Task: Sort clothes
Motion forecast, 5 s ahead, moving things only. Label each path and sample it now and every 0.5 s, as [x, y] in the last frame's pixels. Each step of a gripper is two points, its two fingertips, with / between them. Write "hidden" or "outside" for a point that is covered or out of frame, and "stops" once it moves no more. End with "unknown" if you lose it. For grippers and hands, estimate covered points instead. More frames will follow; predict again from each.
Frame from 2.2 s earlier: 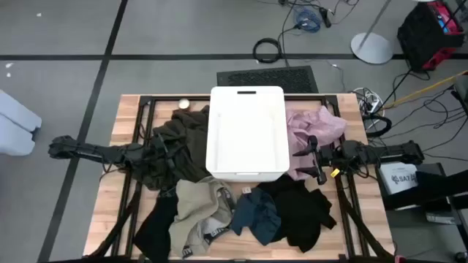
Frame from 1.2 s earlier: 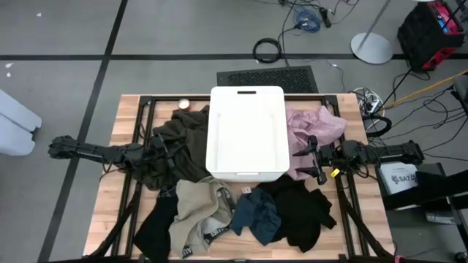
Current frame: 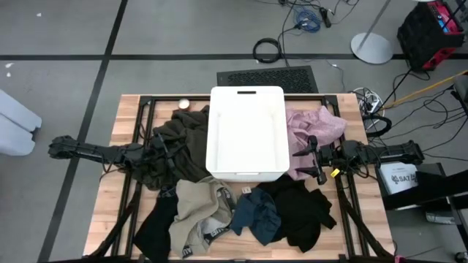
robot's left gripper: [184, 138]/[187, 145] [184, 138]/[187, 145] [184, 138]/[187, 145] [184, 138]/[187, 145] [184, 138]/[187, 145] [184, 138]/[187, 145] [186, 141]/[188, 146] [185, 152]/[182, 159] [181, 148]/[178, 157] [193, 154]/[191, 164] [193, 181]/[189, 191]
robot's right gripper: [295, 169]/[292, 156] [295, 169]/[292, 156] [295, 169]/[292, 156] [295, 169]/[292, 156] [295, 169]/[292, 156] [295, 168]/[292, 156] [295, 167]/[292, 157] [310, 166]/[301, 156] [315, 161]/[305, 150] [296, 196]/[285, 184] [286, 235]/[278, 223]

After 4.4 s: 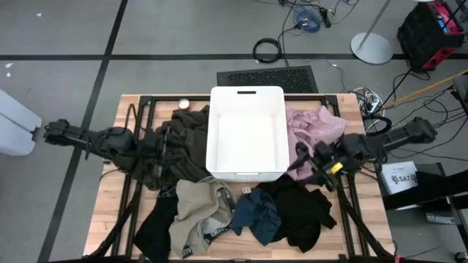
black boxer briefs: [156, 227] [156, 227] [156, 227] [156, 227] [156, 227] [156, 227] [156, 226] [161, 221] [172, 210] [183, 203] [193, 197]
robot's left gripper: [191, 148]/[190, 158] [194, 179]/[190, 189] [191, 190]/[188, 198] [175, 192]/[175, 200] [169, 191]/[170, 199] [174, 186]/[175, 194] [175, 197]/[175, 197] [169, 190]/[169, 190] [174, 189]/[174, 189] [183, 164]/[183, 165] [185, 166]/[185, 167]
robot's right gripper: [296, 185]/[286, 173] [288, 230]/[278, 218] [279, 237]/[276, 225] [279, 244]/[278, 232] [279, 244]/[278, 232] [279, 245]/[278, 232] [280, 246]/[279, 234] [279, 255]/[272, 242] [257, 225]/[251, 209] [223, 232]/[224, 214] [225, 221]/[230, 206]

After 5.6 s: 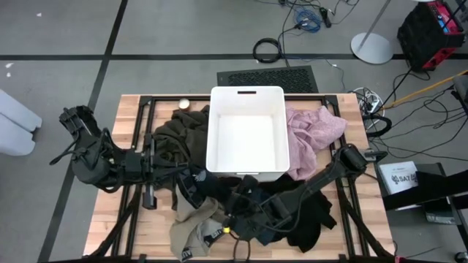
black boxer briefs: [205, 190] [212, 190] [217, 200] [219, 209] [219, 212] [218, 212] [217, 212] [218, 211] [219, 211] [225, 217] [245, 149]
robot's left gripper: [185, 167]/[185, 167] [181, 172]/[181, 172] [181, 190]/[181, 191] [209, 234]/[208, 234] [213, 230]/[213, 231] [211, 230]/[211, 230] [211, 231]/[211, 232] [210, 228]/[208, 234] [191, 207]/[189, 218] [196, 206]/[195, 217] [218, 204]/[216, 214]
robot's right gripper: [218, 195]/[222, 186] [231, 187]/[231, 187] [249, 199]/[249, 199] [231, 243]/[231, 243] [221, 224]/[221, 224] [220, 227]/[219, 217] [211, 228]/[210, 212] [208, 221]/[208, 214] [213, 222]/[213, 222] [232, 194]/[232, 194] [254, 108]/[254, 108]

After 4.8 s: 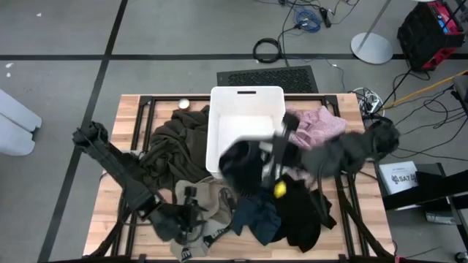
black boxer briefs: [243, 165] [249, 124] [247, 151] stops
black shirt: [299, 211] [299, 211] [299, 211] [299, 211] [299, 211] [299, 211] [299, 211] [298, 212] [291, 215] [278, 218] [275, 222]
blue garment: [256, 215] [256, 215] [256, 215] [256, 215] [256, 215] [256, 215] [256, 215] [256, 215] [252, 217] [245, 220] [243, 223]
robot's left gripper: [210, 212]/[208, 222] [220, 197]/[219, 207] [218, 200]/[217, 210] [217, 199]/[216, 209] [215, 200]/[214, 210] [216, 201]/[215, 211] [218, 198]/[217, 208] [218, 198]/[217, 208] [220, 201]/[218, 211] [221, 208]/[219, 218] [221, 210]/[218, 221]
robot's right gripper: [249, 135]/[249, 135] [249, 112]/[249, 112] [250, 122]/[253, 117] [262, 137]/[270, 126] [276, 192]/[279, 178] [302, 206]/[306, 192] [302, 212]/[305, 203] [301, 211]/[301, 211] [281, 214]/[281, 214] [265, 215]/[265, 215] [258, 205]/[258, 205]

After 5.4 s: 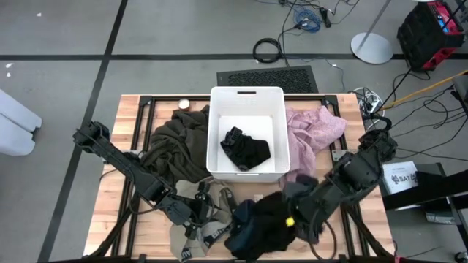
black shirt: [272, 224] [278, 227] [282, 228] [284, 229] [285, 229] [285, 229] [283, 229] [276, 220] [269, 211] [266, 207] [265, 205]
blue garment: [242, 226] [243, 226] [245, 226] [245, 226] [245, 226] [245, 226] [244, 228] [241, 231] [237, 234] stops
robot's left gripper: [221, 211]/[218, 221] [221, 211]/[218, 221] [222, 208]/[220, 218] [222, 208]/[219, 218] [222, 208]/[219, 219] [221, 209]/[219, 219] [221, 209]/[219, 219] [221, 209]/[219, 219] [228, 204]/[226, 215] [230, 199]/[230, 210] [223, 206]/[225, 217]
robot's right gripper: [288, 220]/[288, 220] [299, 229]/[301, 224] [315, 234]/[319, 224] [298, 227]/[302, 218] [280, 202]/[284, 193] [278, 204]/[279, 202] [267, 211]/[267, 211] [268, 189]/[268, 189] [276, 182]/[276, 182] [276, 183]/[276, 183] [274, 178]/[274, 178]

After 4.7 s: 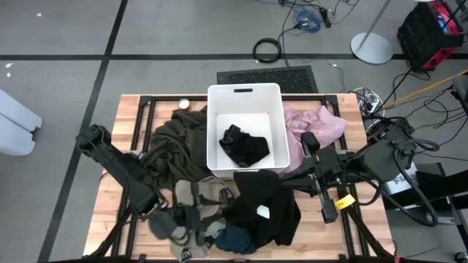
black shirt: [266, 207] [265, 205] [261, 209] [251, 217] [242, 219] [241, 219] [241, 219] [242, 219] [243, 219] [252, 205] [240, 168]
robot's left gripper: [225, 204]/[226, 216] [231, 204]/[232, 214] [232, 207]/[232, 209] [206, 220]/[206, 220] [188, 219]/[188, 220] [187, 222]/[187, 222] [188, 221]/[188, 221] [188, 221]/[188, 221] [188, 221]/[188, 221] [204, 201]/[204, 201] [178, 145]/[179, 147]
robot's right gripper: [276, 183]/[276, 183] [273, 176]/[273, 176] [274, 178]/[274, 178] [275, 216]/[275, 215] [265, 220]/[264, 209] [254, 207]/[251, 198] [240, 222]/[237, 212] [236, 221]/[235, 217] [247, 201]/[247, 201] [283, 149]/[283, 149] [330, 106]/[330, 106]

